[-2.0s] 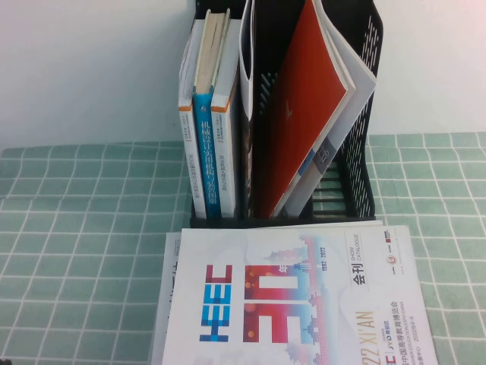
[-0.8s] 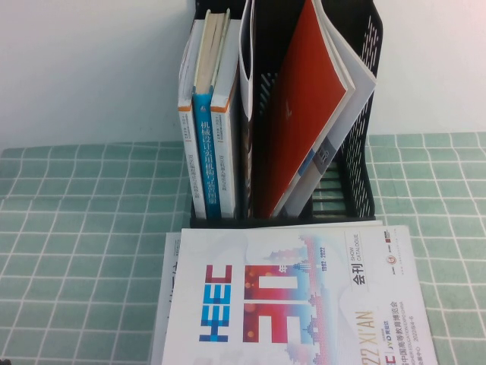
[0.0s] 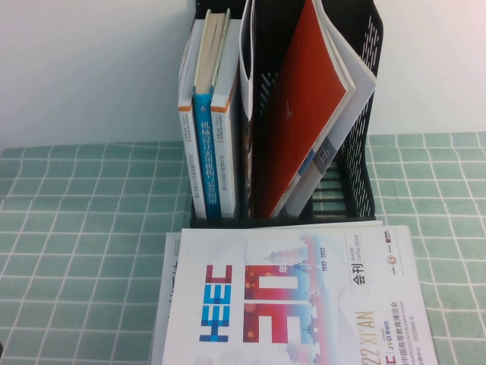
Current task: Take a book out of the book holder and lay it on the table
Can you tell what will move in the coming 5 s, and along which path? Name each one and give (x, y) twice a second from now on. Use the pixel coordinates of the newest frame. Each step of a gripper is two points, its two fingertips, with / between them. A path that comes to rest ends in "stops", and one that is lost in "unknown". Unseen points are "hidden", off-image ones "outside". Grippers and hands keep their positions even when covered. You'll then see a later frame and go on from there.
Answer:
white AgileX brochure: (321, 112) (321, 112) (321, 112) (321, 112) (321, 112) (321, 112) (321, 112) (321, 112) (318, 111) (311, 109) (299, 105)
red book: (299, 111) (299, 111) (299, 111) (299, 111) (299, 111) (299, 111) (299, 111) (299, 111) (298, 111) (295, 109) (287, 106)
robot's left gripper: (4, 348)/(4, 348) outside outside outside outside (37, 165)/(37, 165) (75, 136)/(75, 136) (300, 144)/(300, 144) (376, 131)/(376, 131) (358, 138)/(358, 138) (338, 130)/(338, 130)
robot's right gripper: outside outside outside outside outside outside outside outside (475, 217)/(475, 217) outside (461, 186)/(461, 186)

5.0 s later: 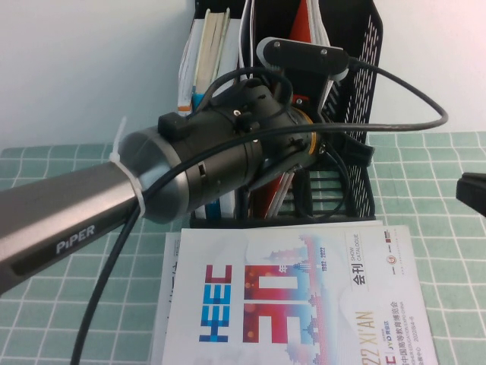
white AgileX brochure: (299, 105) (314, 109) (310, 107) (310, 107) (310, 107) (310, 107) (310, 107) (311, 107) (353, 76) (395, 46) (303, 182)
red book: (287, 106) (276, 105) (268, 103) (263, 103) (259, 103) (258, 103) (256, 103) (255, 103) (277, 108) (299, 113) (300, 112)
robot's left gripper: (338, 130)/(338, 130) (328, 103)/(328, 103) (322, 95)/(322, 95) (302, 104)/(302, 104) (299, 104)/(299, 104) (297, 102)/(297, 102) (291, 103)/(291, 103) (286, 107)/(286, 107) (318, 46)/(318, 46) outside outside
robot's right gripper: (461, 186)/(461, 186) (433, 207)/(433, 207) (366, 187)/(380, 168) (365, 269)/(367, 267) (458, 162)/(458, 162) (380, 126)/(392, 122) (320, 152)/(353, 145) (319, 131)/(321, 130) (363, 24)/(364, 24) (373, 5)/(374, 3) (250, 266)/(250, 265)

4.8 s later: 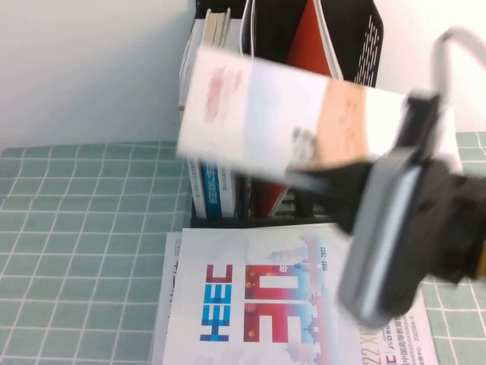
white AgileX brochure: (317, 128) (283, 262) (286, 284) (286, 285) stops
robot's left gripper: outside (32, 75)/(32, 75) (37, 61)/(37, 61) (37, 30)/(37, 30) (9, 67)/(9, 67) (125, 293)/(125, 293) (151, 331)/(151, 331) (151, 331)/(151, 331) (57, 324)/(57, 324) outside outside
robot's right gripper: (282, 182)/(283, 181) (240, 318)/(240, 317) (246, 359)/(248, 332) outside (431, 97)/(432, 97) outside outside stops

